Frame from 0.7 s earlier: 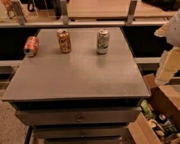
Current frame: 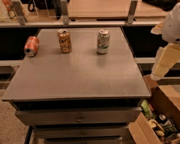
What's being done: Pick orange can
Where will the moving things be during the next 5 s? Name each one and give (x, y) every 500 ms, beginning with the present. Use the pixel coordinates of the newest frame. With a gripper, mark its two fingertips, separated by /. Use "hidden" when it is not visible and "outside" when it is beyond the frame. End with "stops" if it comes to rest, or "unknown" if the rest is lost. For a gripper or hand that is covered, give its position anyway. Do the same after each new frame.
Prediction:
robot gripper: (155, 78)/(152, 31) (142, 66)/(142, 26) (129, 55)/(129, 20) (119, 48)/(121, 17) (108, 44)/(112, 15) (97, 43)/(102, 15) (88, 44)/(91, 18) (81, 47)/(84, 21) (75, 50)/(76, 25) (70, 52)/(72, 28) (67, 53)/(68, 30)

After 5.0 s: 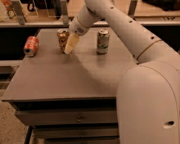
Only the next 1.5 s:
orange can: (65, 41) (64, 42) (62, 42) (60, 41)
robot gripper: (67, 53)/(68, 30) (64, 49)/(66, 35) (62, 48)/(63, 38) (60, 47)/(61, 37)

